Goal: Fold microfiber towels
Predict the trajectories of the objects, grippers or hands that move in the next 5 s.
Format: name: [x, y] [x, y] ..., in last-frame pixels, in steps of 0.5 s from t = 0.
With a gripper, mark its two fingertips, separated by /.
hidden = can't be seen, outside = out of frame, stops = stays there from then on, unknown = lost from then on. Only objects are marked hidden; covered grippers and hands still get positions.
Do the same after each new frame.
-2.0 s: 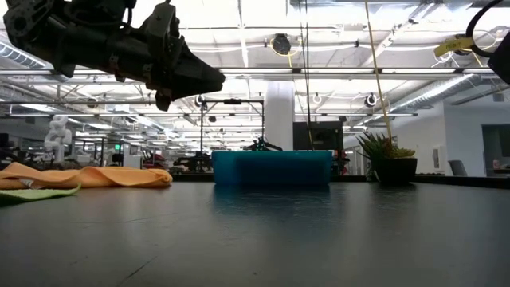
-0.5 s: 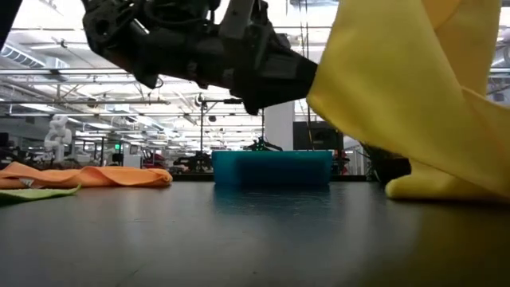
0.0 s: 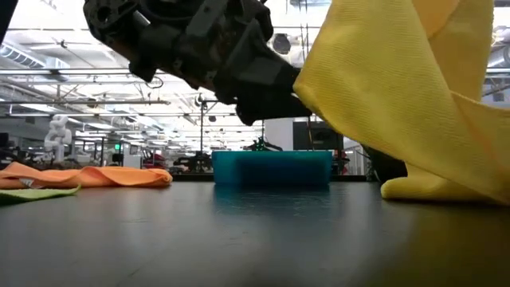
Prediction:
yellow microfiber towel: [414, 92] [419, 93] [422, 95] [424, 96] [426, 96] [434, 96] [433, 96] [383, 93] [336, 85] [312, 85] [294, 92]
left gripper: [312, 78]/[316, 110] [316, 73]/[313, 102] [320, 75]/[310, 102] [329, 92]/[322, 122] [340, 110]/[341, 136] [367, 129]/[348, 151] [367, 133]/[365, 138] [300, 76]/[297, 80] outside outside outside

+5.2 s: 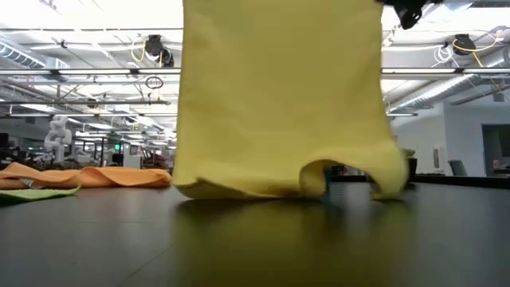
yellow microfiber towel: [285, 96] [299, 86] [279, 76] [262, 129] [286, 121] [321, 97] [316, 102] [286, 125] [256, 148] [260, 158] [272, 165]
left gripper: outside outside outside [175, 53]/[172, 55] outside outside outside outside [171, 84]/[168, 87] [162, 107]/[158, 112] [150, 135]/[145, 143]
right gripper: [376, 0]/[379, 2] outside outside [343, 48]/[346, 51] outside outside outside outside [326, 77]/[328, 81] [361, 92]/[364, 97] [405, 112]/[408, 118]

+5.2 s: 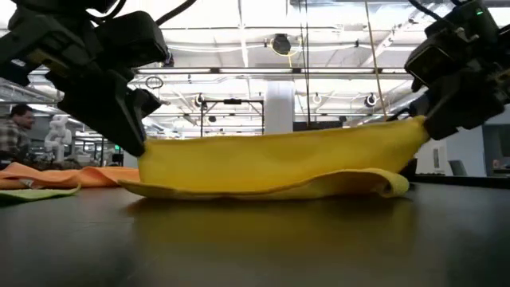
yellow microfiber towel: [277, 167] [285, 186] [285, 186] [284, 186] [280, 186] [275, 186] [273, 186] [273, 186] [273, 186] [280, 180] [303, 169]
left gripper: [146, 147]/[140, 155] [146, 150]/[142, 158] [193, 130]/[190, 137] [224, 156]/[220, 161] [222, 152]/[218, 157] [219, 148]/[216, 153] [251, 134]/[248, 140] [300, 123]/[297, 132] [327, 156]/[328, 176] [338, 170]/[340, 188] [357, 163]/[356, 173]
right gripper: [422, 120]/[426, 126] [395, 127]/[442, 122] [401, 171]/[411, 177] [401, 170]/[412, 180] [384, 138]/[392, 153] [366, 105]/[373, 127] [352, 94]/[351, 116] [343, 98]/[332, 115] [344, 100]/[333, 117] [350, 124]/[343, 134] [382, 124]/[404, 124]

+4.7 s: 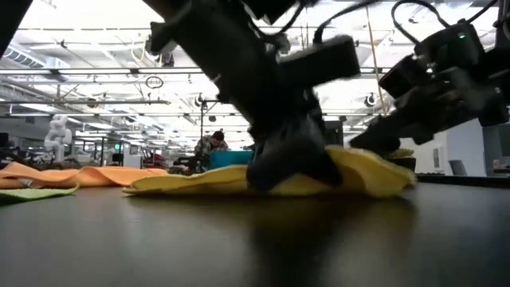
yellow microfiber towel: [285, 177] [315, 164] [307, 143] [297, 142] [292, 150] [288, 148] [265, 122] [278, 90] [279, 89] [275, 96] [296, 76]
left gripper: [338, 171]/[339, 184] [370, 158]/[367, 166] [306, 109]/[304, 117] [286, 109]/[284, 117] [278, 126]/[276, 134] [279, 131]/[276, 139] [266, 80]/[264, 87] [266, 26]/[264, 31] [270, 18]/[268, 23] [274, 20]/[273, 26] outside
right gripper: [355, 140]/[349, 144] [401, 114]/[440, 110] [409, 116]/[451, 110] [400, 129]/[438, 153] [395, 135]/[417, 164] [394, 128]/[401, 140] [367, 88]/[368, 94] [359, 16]/[361, 17] outside outside outside

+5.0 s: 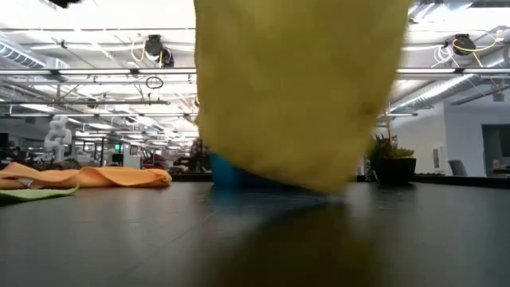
yellow microfiber towel: [296, 76] [299, 151] [296, 166] [295, 177] [296, 181] stops
left gripper: outside [263, 68]/[260, 73] [256, 122]/[253, 126] [252, 157]/[249, 161] [252, 158]/[249, 164] [251, 160]/[248, 166] [261, 124]/[258, 129] [256, 128]/[258, 148] [263, 139]/[268, 155] [269, 151]/[279, 162] [272, 158]/[284, 166]
right gripper: outside [358, 30]/[360, 34] [352, 89]/[355, 94] [344, 132]/[348, 136] [337, 144]/[340, 148] [332, 148]/[335, 152] stops

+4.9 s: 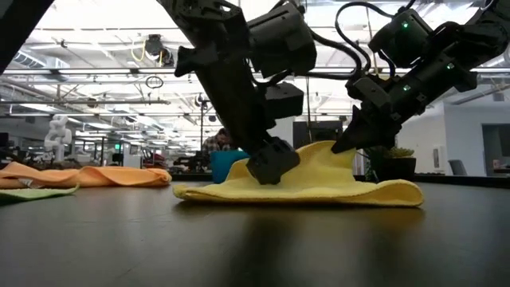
yellow microfiber towel: [299, 183] [298, 181] [296, 180] [296, 180] [291, 170] [284, 155] [281, 159] [278, 163] [276, 168] [279, 180] [280, 185]
left gripper: [275, 159]/[287, 167] [260, 155]/[271, 162] [245, 150]/[255, 156] [245, 154]/[250, 158] [241, 136]/[245, 140] [247, 108]/[245, 112] [233, 120]/[230, 124] [219, 132]/[215, 137] [205, 146]/[200, 153] [189, 171]/[182, 179] [188, 84]/[180, 92]
right gripper: [331, 148]/[334, 152] [331, 149]/[335, 153] [332, 150]/[335, 154] [332, 150]/[335, 154] [327, 127]/[330, 131] [333, 96]/[335, 101] [338, 112]/[341, 117] [342, 127]/[346, 134] [349, 146]/[354, 153] [365, 176]/[373, 185] [352, 132]/[359, 140]

